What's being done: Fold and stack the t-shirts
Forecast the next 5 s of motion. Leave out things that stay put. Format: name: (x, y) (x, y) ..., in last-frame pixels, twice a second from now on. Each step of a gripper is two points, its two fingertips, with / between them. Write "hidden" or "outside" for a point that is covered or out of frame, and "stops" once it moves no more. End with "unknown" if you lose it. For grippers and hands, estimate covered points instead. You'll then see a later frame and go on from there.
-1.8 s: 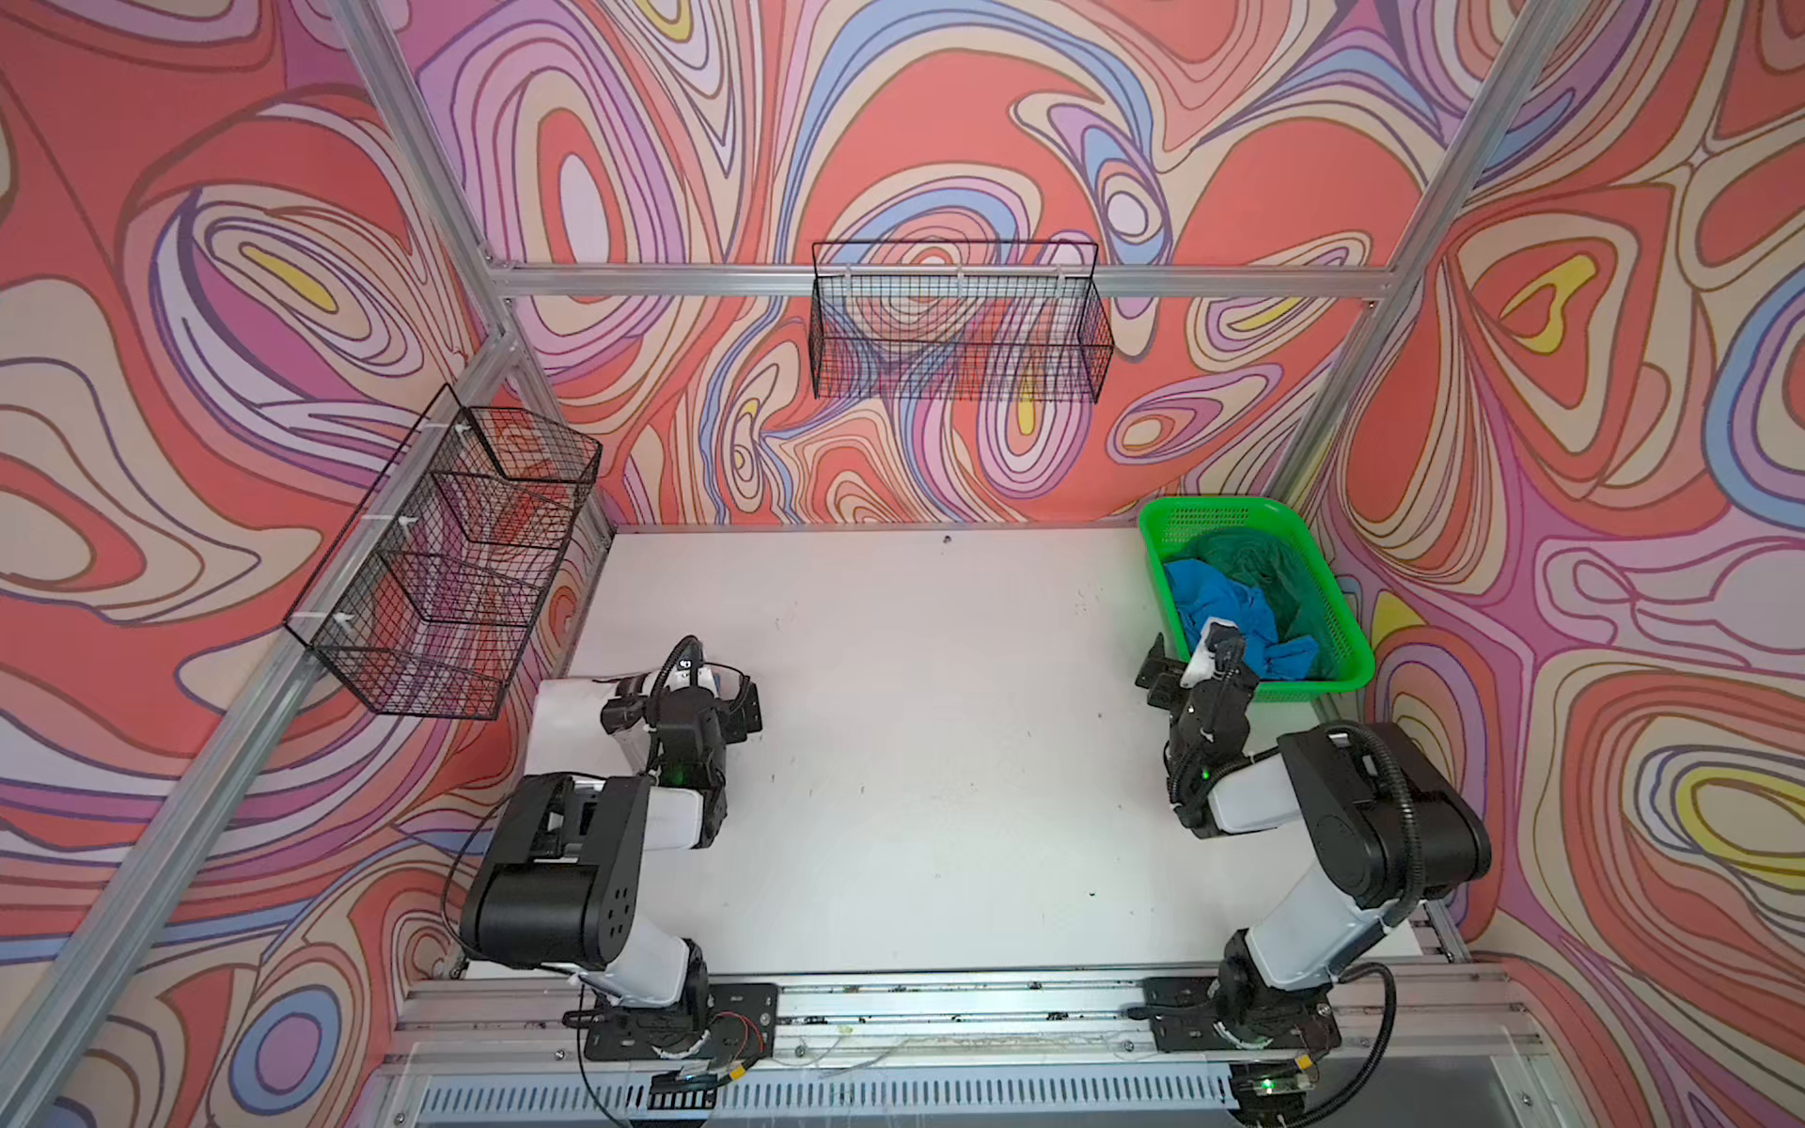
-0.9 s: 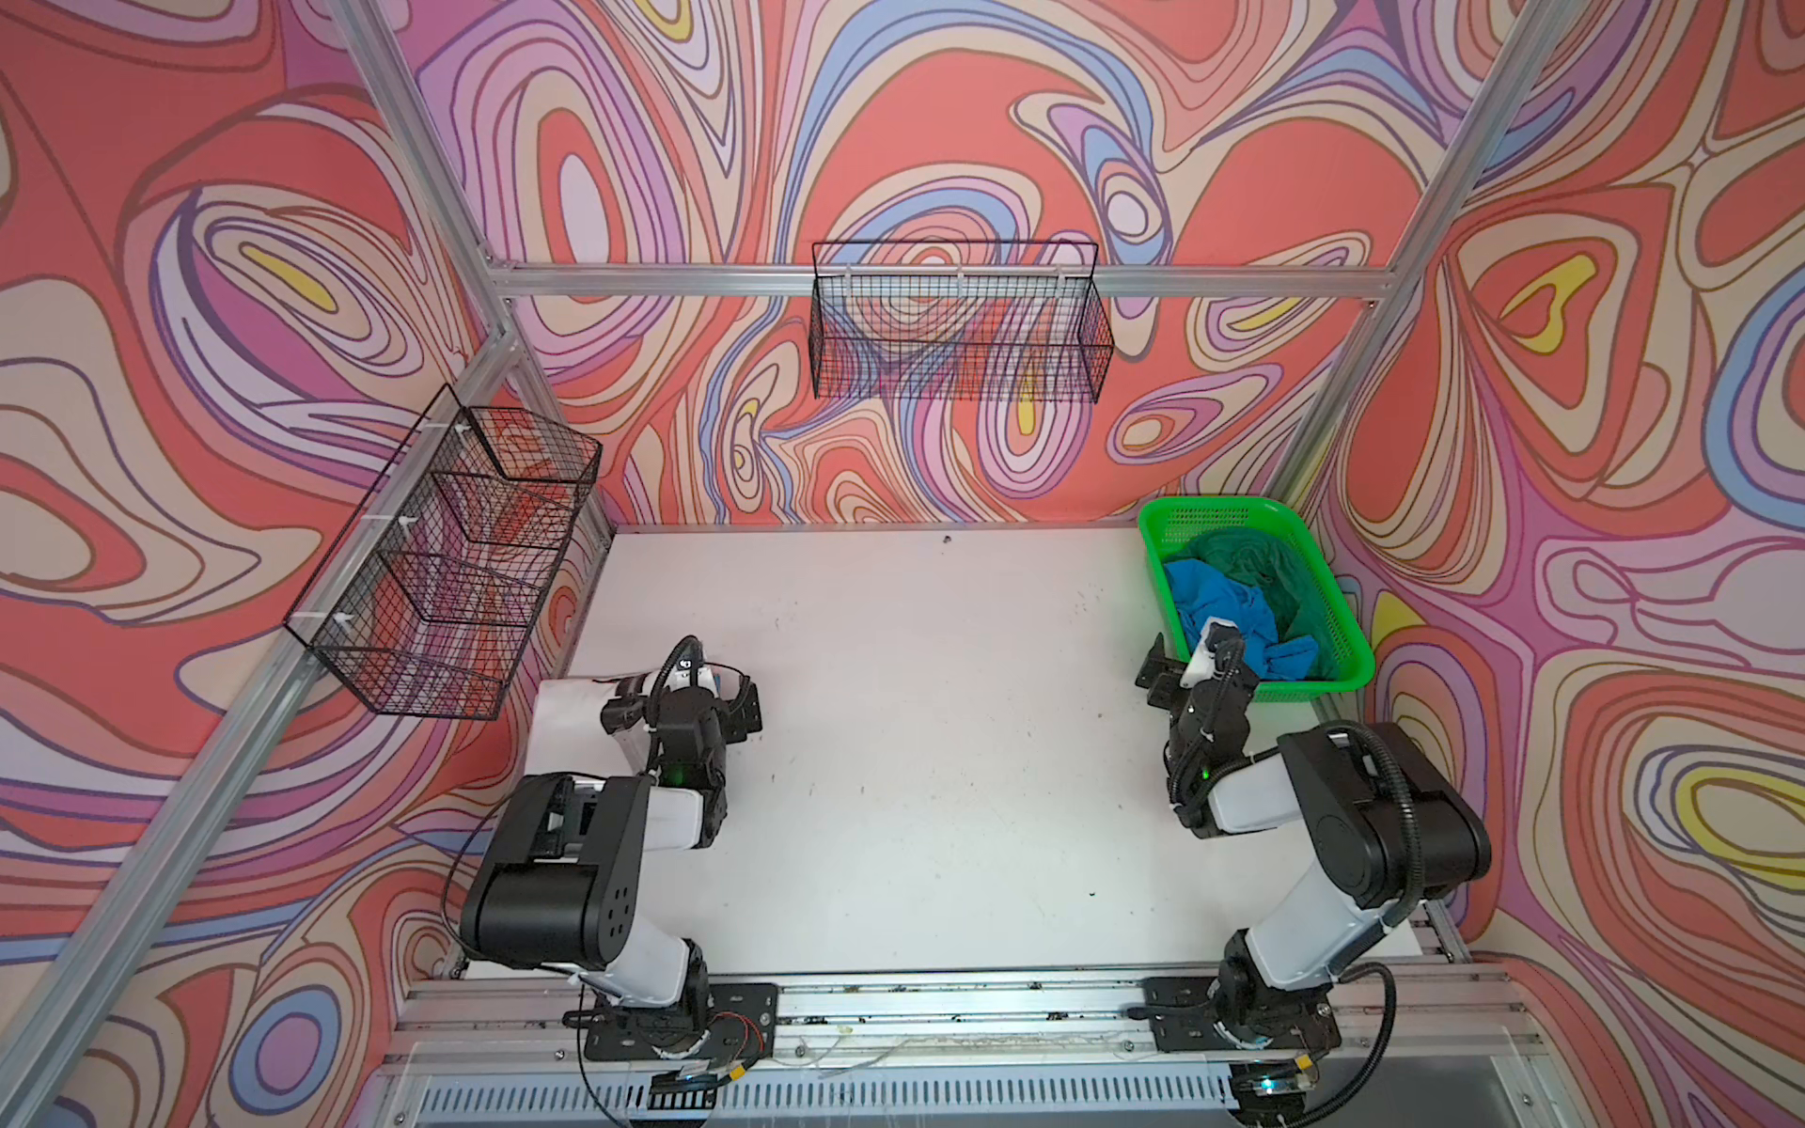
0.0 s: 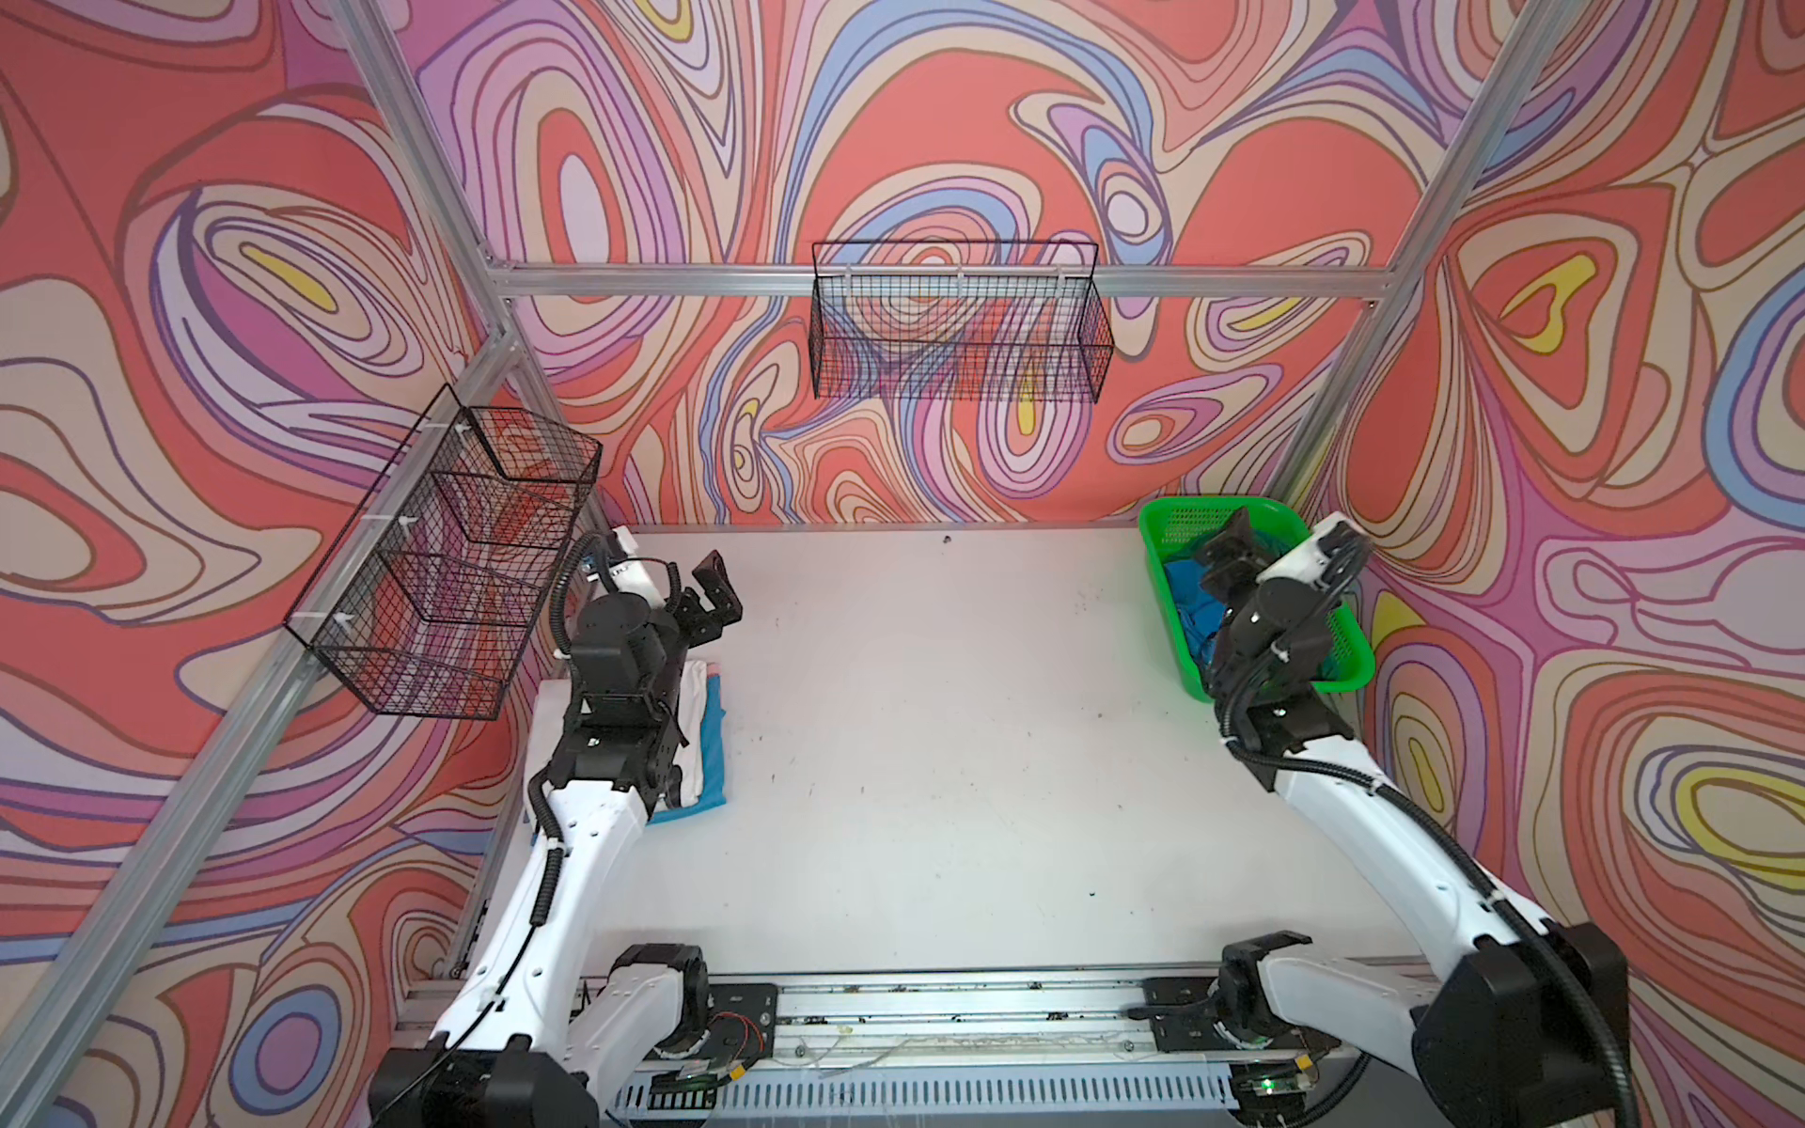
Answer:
blue t-shirt: (1235, 620) (1235, 620) (1236, 617) (1239, 608) (1234, 597) (1127, 541) (1012, 584) (1009, 726) (1021, 784) stops
robot's left gripper: (646, 581)/(717, 555) (681, 699)/(747, 665) (686, 756)/(755, 723) (691, 757)/(759, 724) (693, 757)/(761, 725) (694, 757)/(763, 725) (694, 756)/(762, 725) (697, 758)/(765, 726) (675, 760)/(745, 726) (639, 767)/(713, 728) (637, 767)/(712, 728)
robot's right gripper: (1240, 512)/(1303, 557) (1224, 534)/(1282, 576) (1201, 578)/(1244, 613) (1205, 611)/(1212, 617) (1254, 540)/(1258, 544) (1208, 405)/(1212, 408) (1052, 522)/(1054, 525) (1094, 666)/(1126, 690) (981, 702)/(1033, 696) (893, 752)/(929, 730) (903, 752)/(922, 737)

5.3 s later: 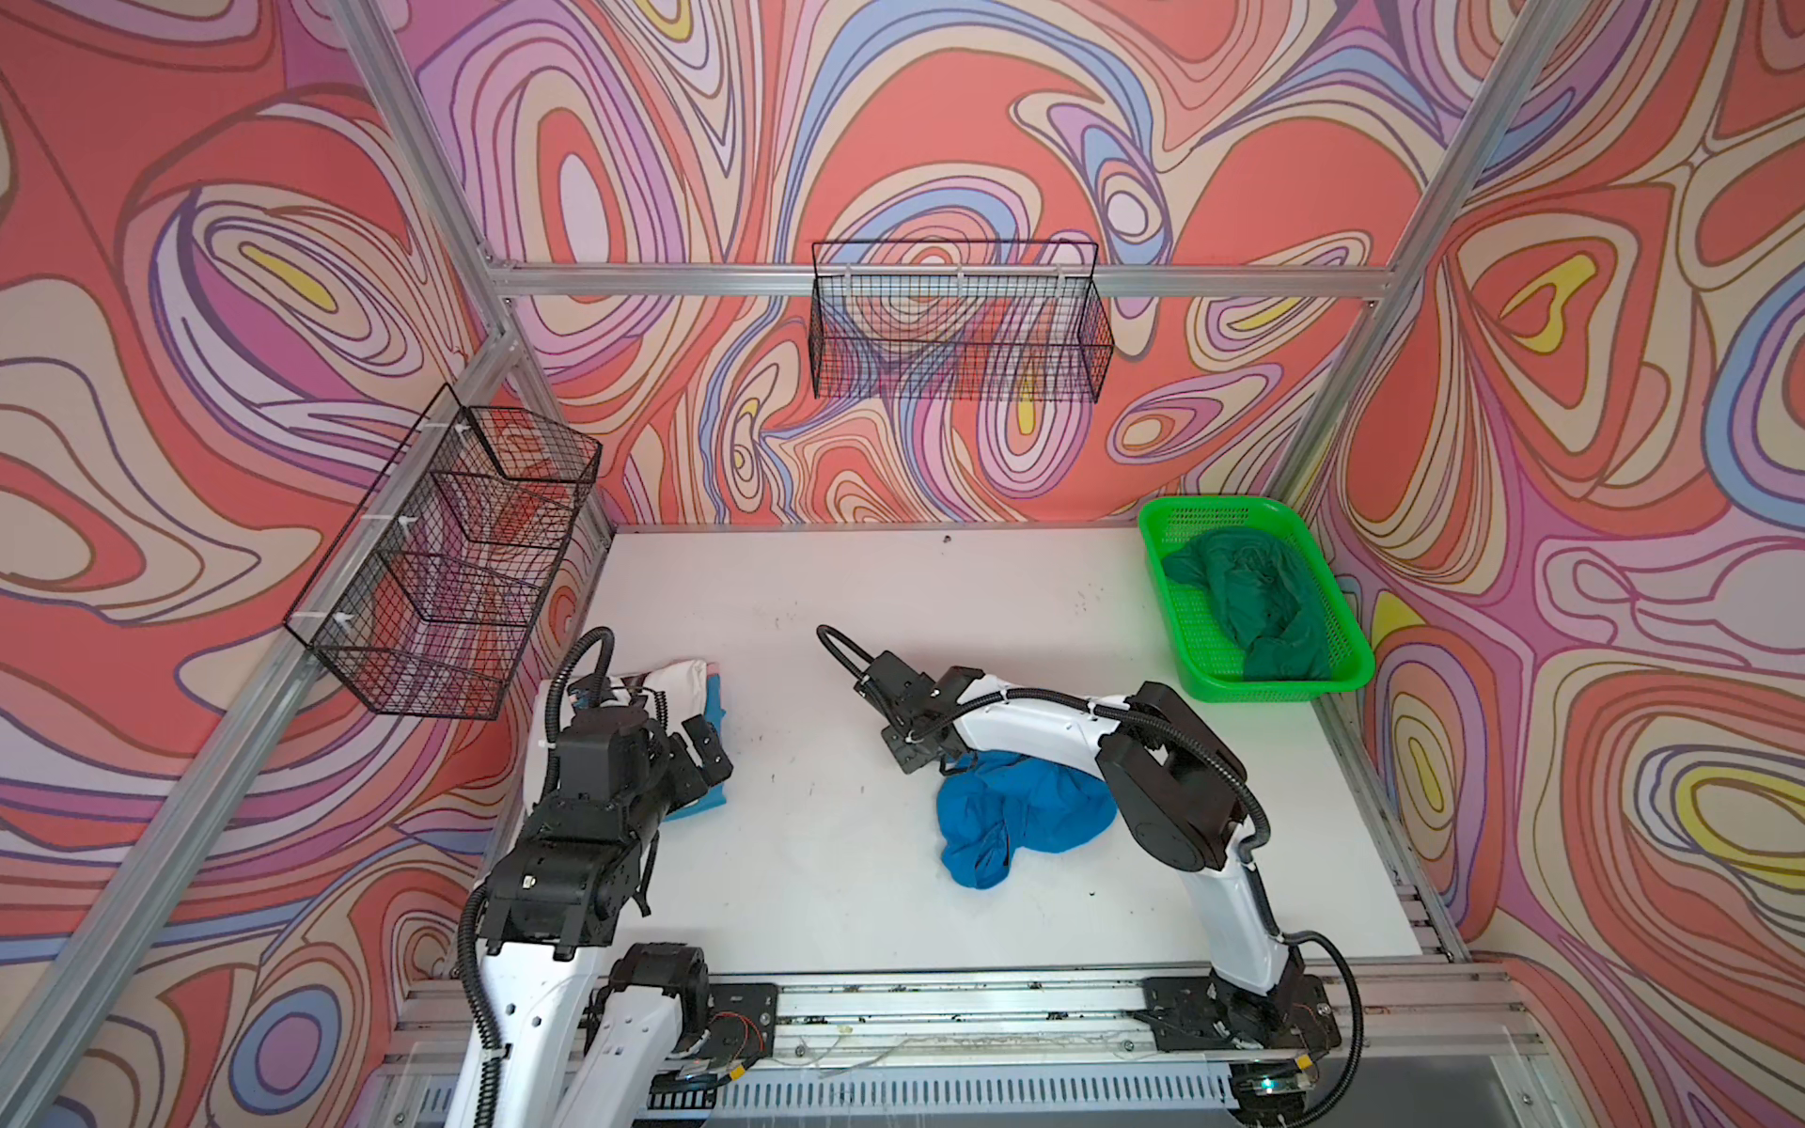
blue t-shirt: (1021, 784) (1021, 786) (922, 753) (850, 739) (874, 776) (874, 789) (869, 789) (851, 789) (843, 790) (854, 779) (910, 728)
robot's left gripper: (637, 767)/(712, 728) (637, 767)/(712, 728) (650, 765)/(723, 728) (719, 732)/(782, 717) (791, 636)/(844, 680) (885, 646)/(916, 693) (886, 654)/(886, 654) (785, 642)/(786, 643) (762, 640)/(763, 641) stops
robot's right gripper: (914, 741)/(927, 732) (921, 734)/(921, 734) (882, 605)/(882, 605) (906, 572)/(906, 572) (887, 608)/(887, 608) (876, 640)/(876, 640) (872, 643)/(872, 642) (945, 638)/(974, 623) (903, 811)/(932, 792) (888, 813)/(898, 807) (948, 722)/(948, 722)

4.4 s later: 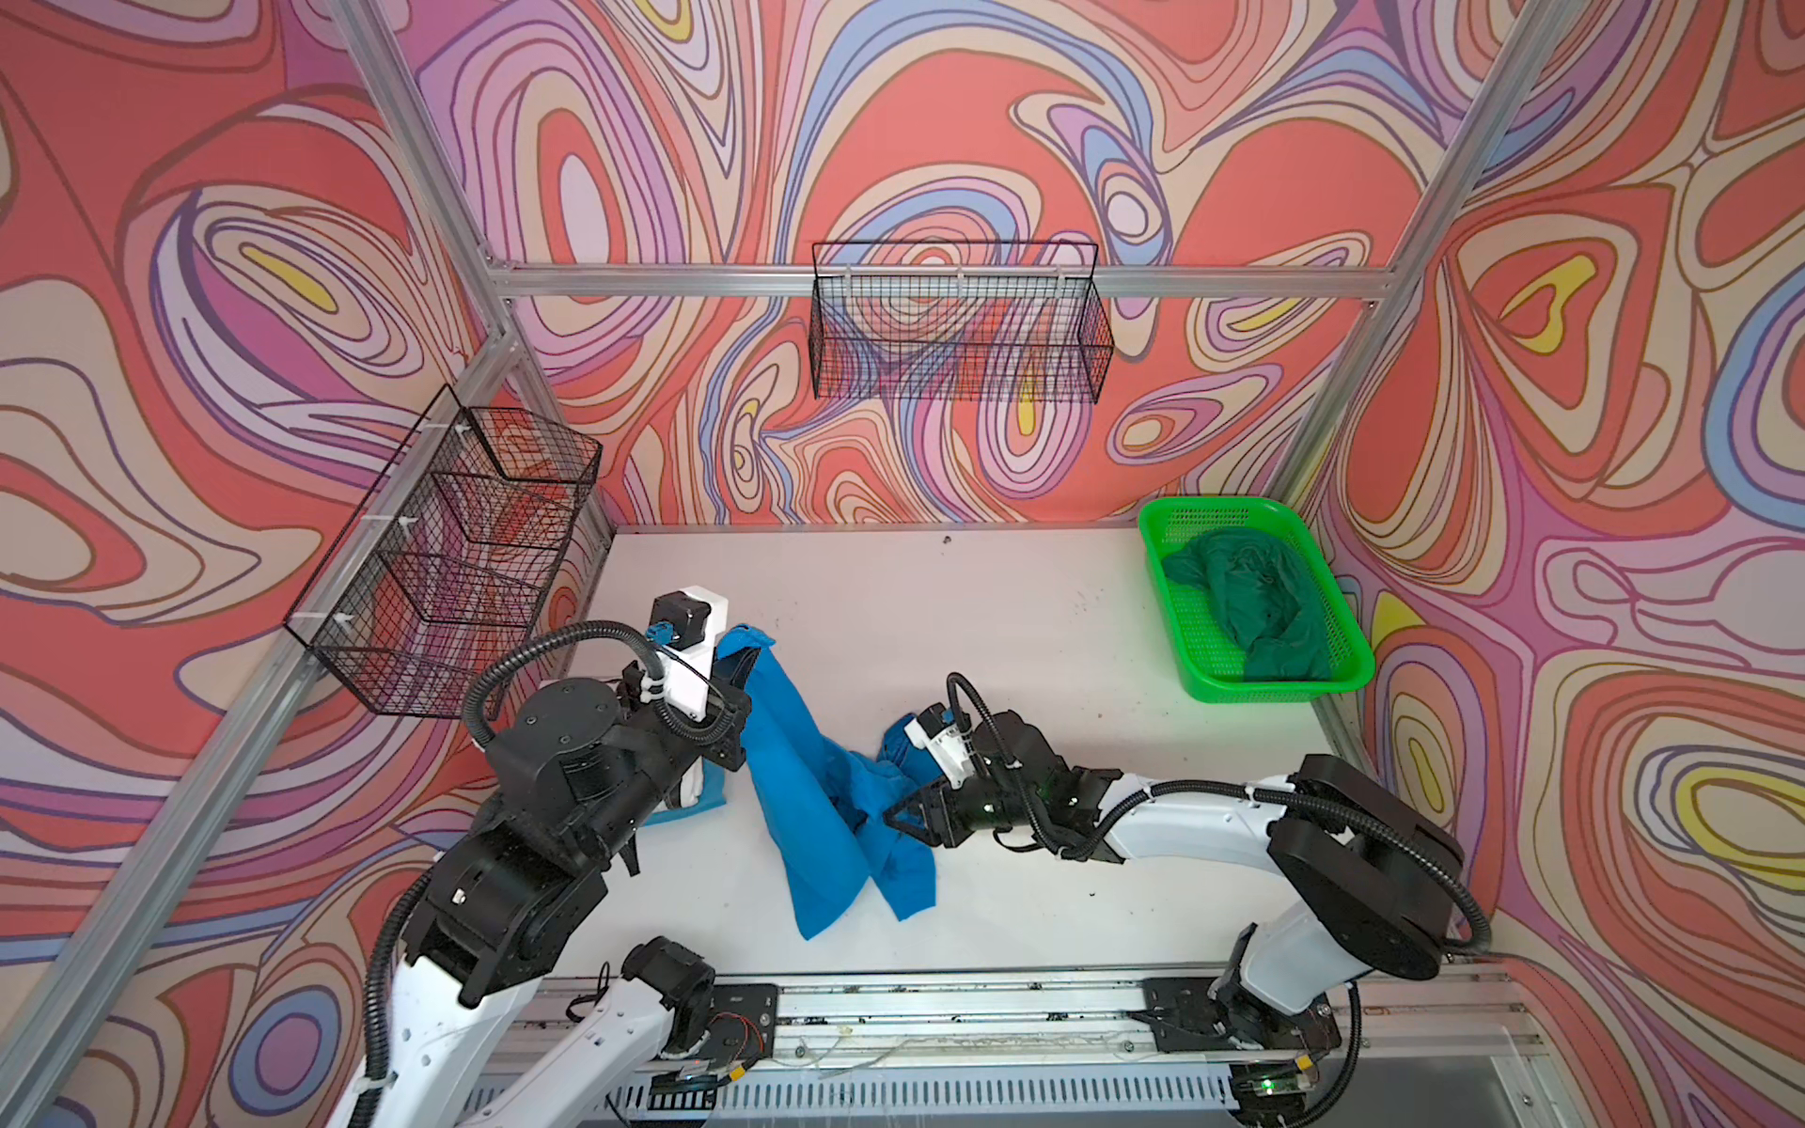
blue t-shirt: (843, 790) (899, 738) (954, 686) (1010, 634) (981, 670) (953, 705) (985, 605) (1009, 549) (1003, 670) (1001, 719) (1001, 719)
robot's left gripper: (760, 640)/(761, 640) (753, 637)/(754, 638) (726, 588)/(727, 588) (690, 517)/(692, 517) (693, 522)/(694, 523) (790, 507)/(791, 507) (787, 320)/(788, 320) (840, 654)/(851, 658) (849, 809)/(921, 850) (858, 729)/(935, 745) (885, 789)/(948, 779)
robot's right gripper: (885, 817)/(900, 808) (929, 760)/(929, 760) (1067, 620)/(1067, 620) (1384, 491)/(1384, 491) (1410, 488)/(1410, 488) (1151, 492)/(1151, 492) (1178, 257)/(1178, 257) (1187, 554)/(1187, 554) (1151, 758)/(1178, 768) (1158, 717)/(1208, 735) (1138, 709)/(1189, 722)

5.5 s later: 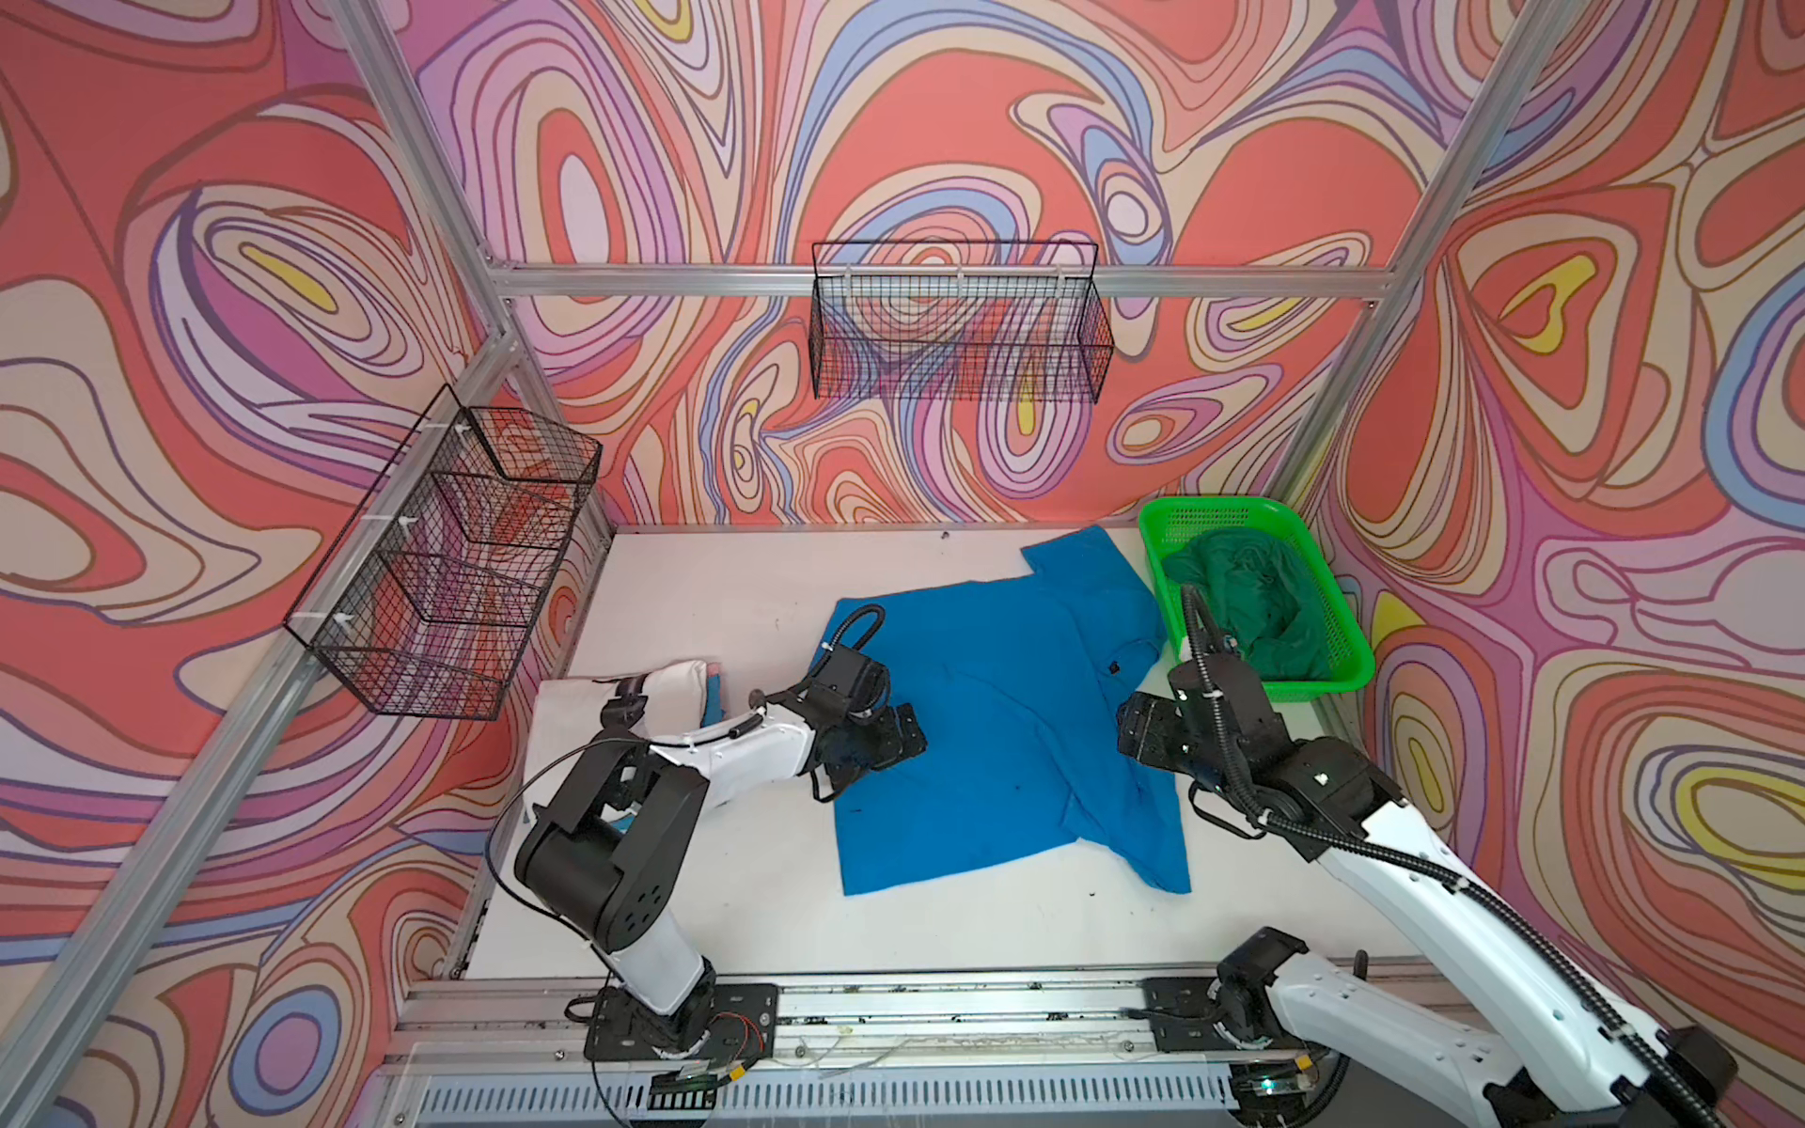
blue t-shirt: (1001, 719) (962, 739) (925, 756) (926, 757) (936, 762) (948, 767) stops
robot's left gripper: (867, 773)/(921, 749) (781, 783)/(840, 753) (742, 804)/(805, 775) (743, 804)/(805, 775) (743, 804)/(805, 775) (745, 805)/(807, 776) (762, 798)/(825, 767) (758, 664)/(821, 636) (751, 648)/(811, 626) (759, 628)/(809, 614) (786, 641)/(802, 637)
robot's right gripper: (1120, 710)/(1180, 724) (1113, 720)/(1158, 736) (1099, 737)/(1131, 751) (1105, 761)/(1105, 761) (1169, 784)/(1169, 784) (1178, 787)/(1207, 817) (1090, 694)/(1122, 723) (1070, 709)/(1100, 733) (1105, 732)/(1138, 756) (1111, 715)/(1148, 736) (1100, 703)/(1134, 723)

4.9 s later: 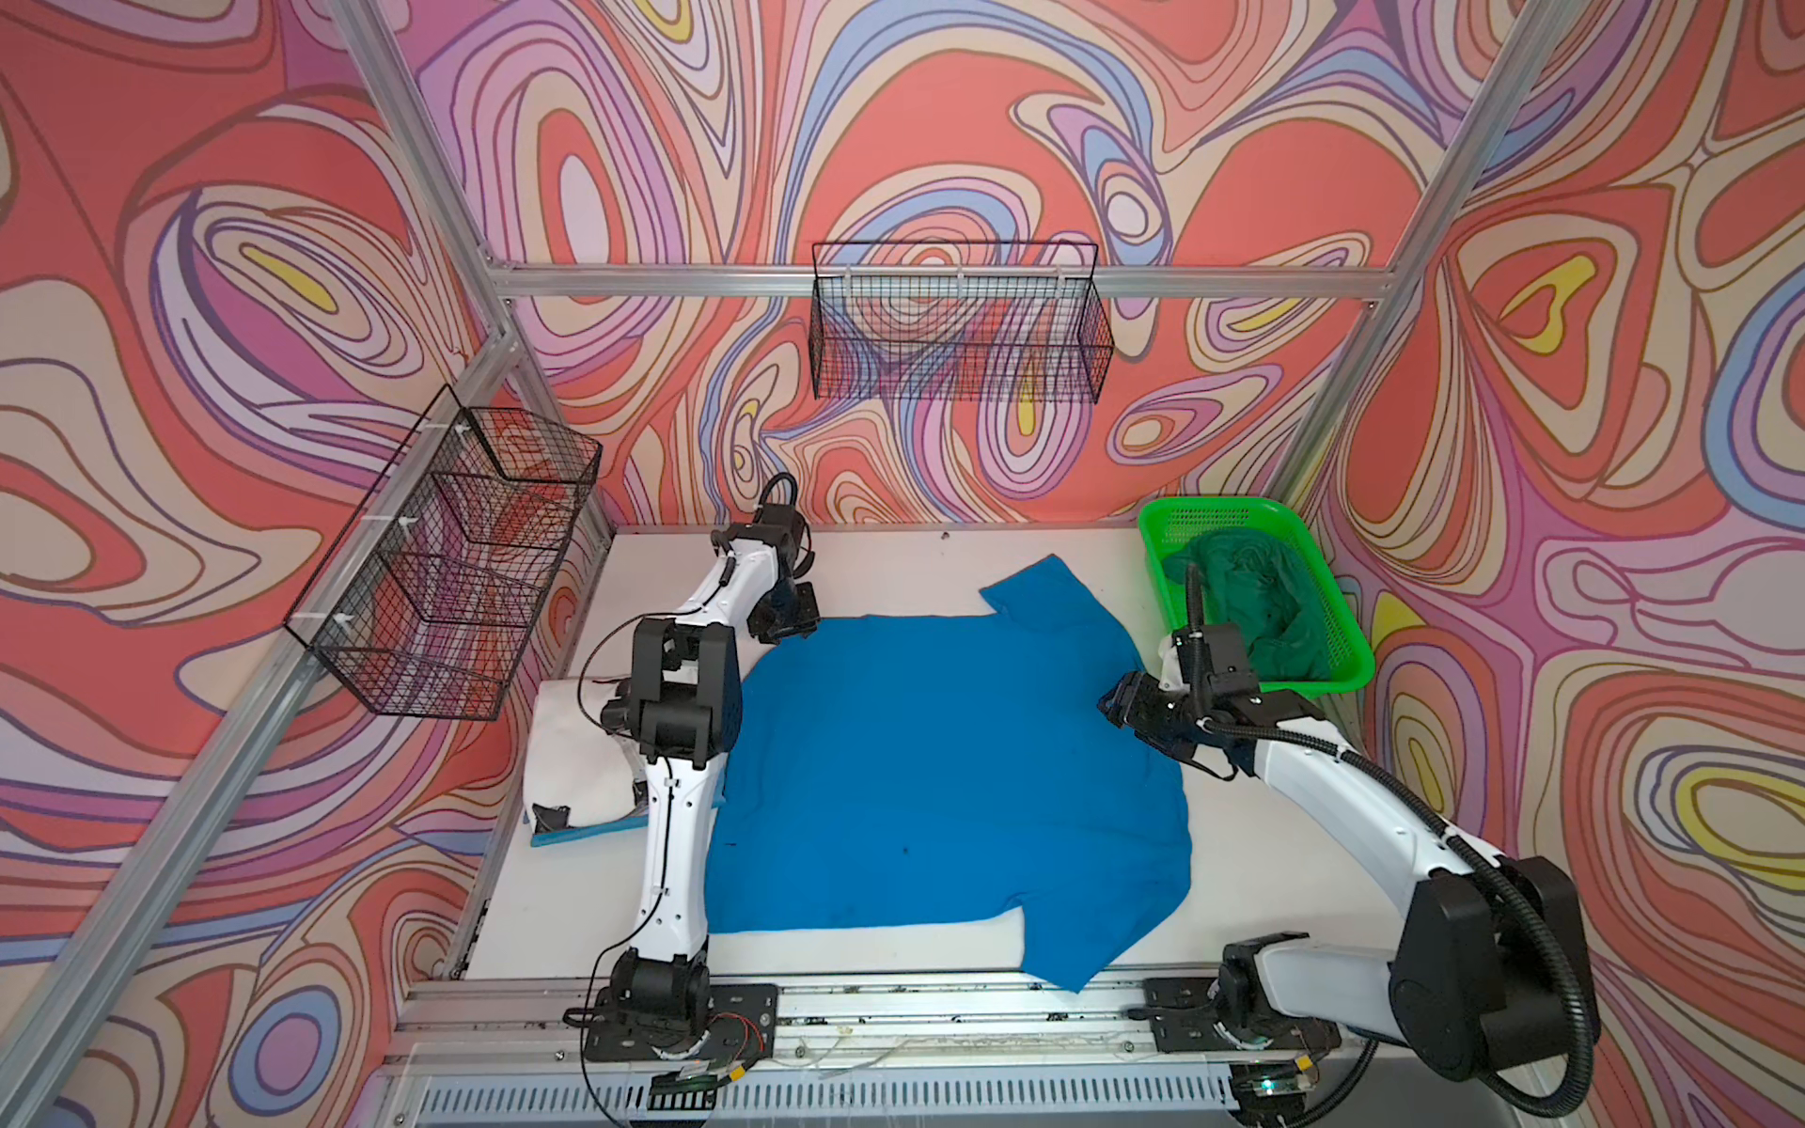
robot's left gripper: (782, 640)/(806, 634) (796, 628)/(799, 628) (796, 664)/(834, 667) (728, 618)/(788, 606) (734, 636)/(790, 628) (744, 639)/(789, 632) (754, 634)/(784, 630) (769, 628)/(778, 627) (766, 626)/(766, 626) (768, 614)/(768, 614) (758, 639)/(758, 639)
robot's right gripper: (1100, 703)/(1135, 724) (1084, 656)/(1116, 677) (1049, 607)/(1078, 628) (1030, 564)/(1067, 576) (1048, 575)/(1090, 579) (1042, 573)/(1080, 576) (1039, 569)/(1065, 570) (1040, 564)/(1051, 565) (1048, 570)/(1048, 570) (1065, 536)/(1065, 536) (1088, 586)/(1088, 586)

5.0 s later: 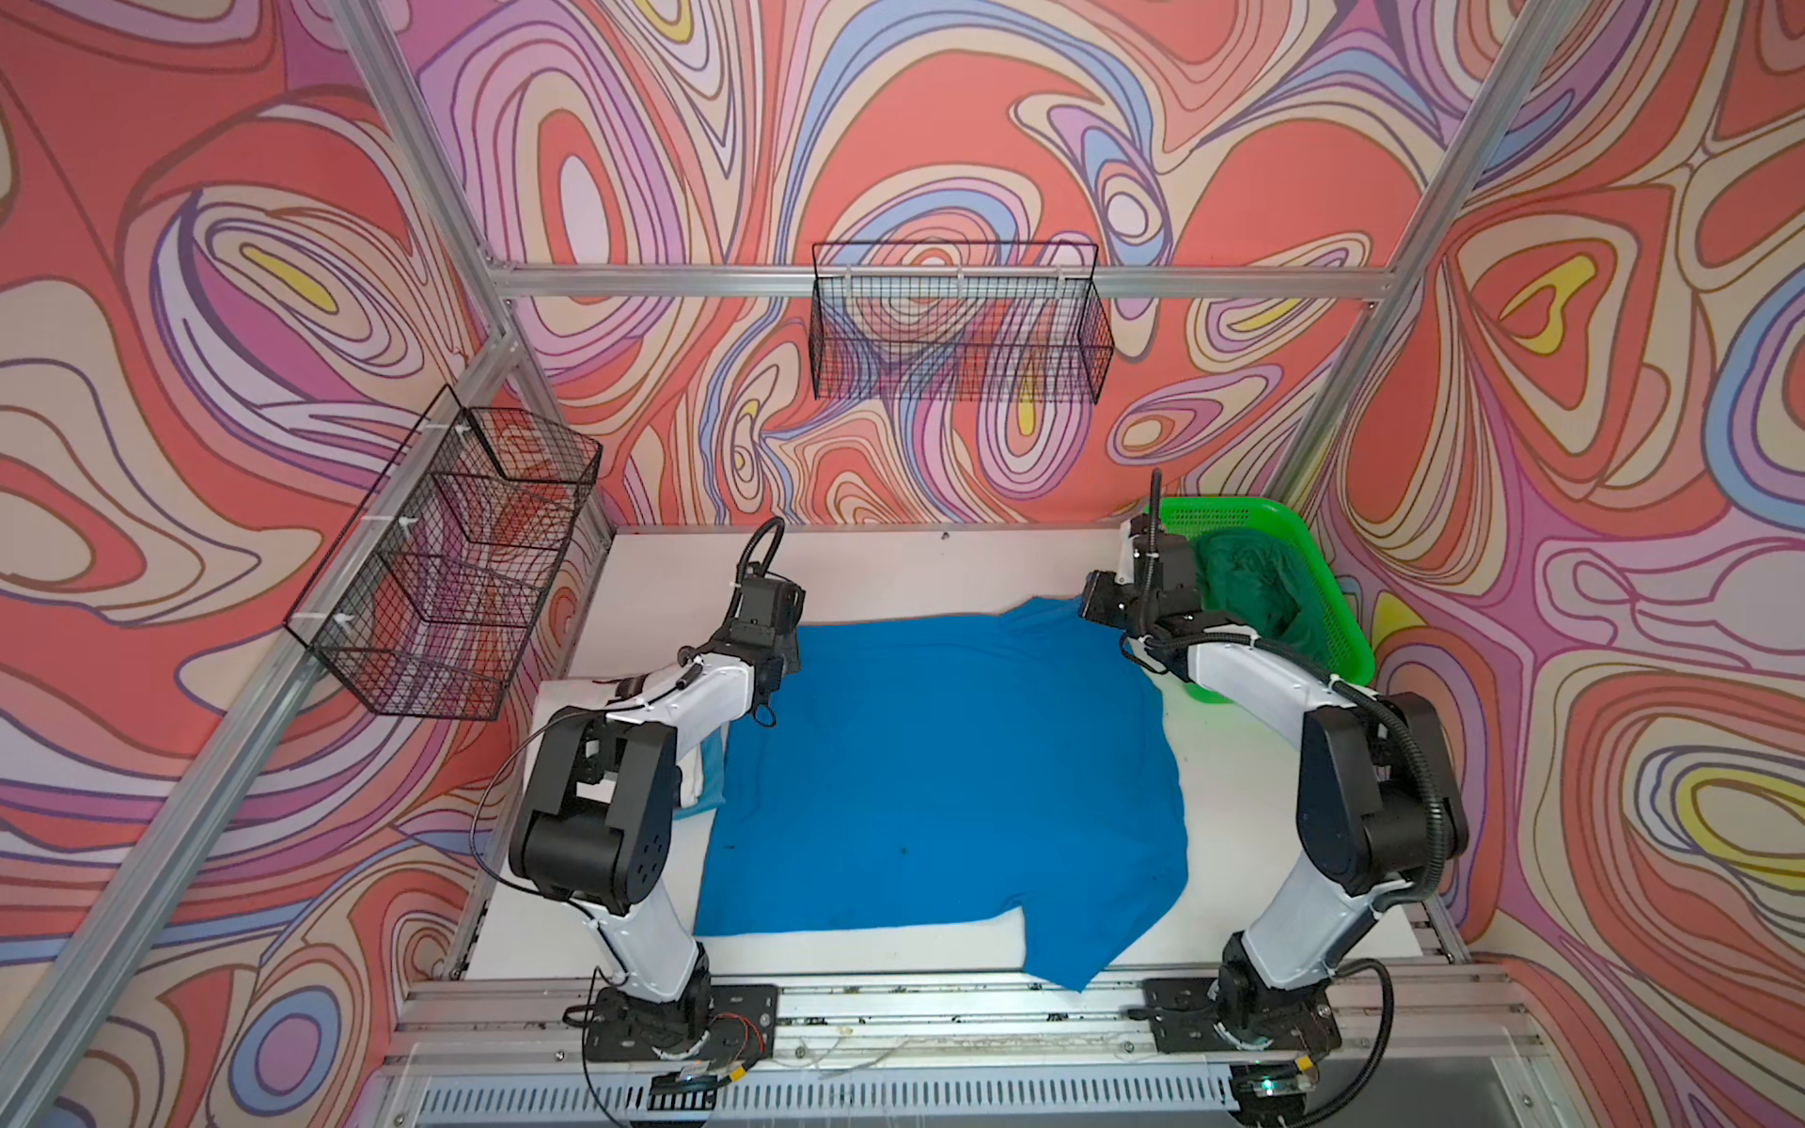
robot's left gripper: (758, 639)/(758, 639) (759, 661)/(759, 661) (744, 688)/(761, 680) (712, 690)/(765, 655) (713, 701)/(759, 670) (756, 691)/(777, 678) (771, 702)/(771, 702) (763, 707)/(766, 706) (721, 720)/(768, 697) (738, 747)/(765, 729) (750, 743)/(771, 728)
robot's right gripper: (1088, 586)/(1088, 586) (1111, 634)/(1111, 634) (1124, 685)/(1124, 685) (1120, 717)/(1134, 722) (1094, 699)/(1115, 709) (1079, 694)/(1099, 705) stops

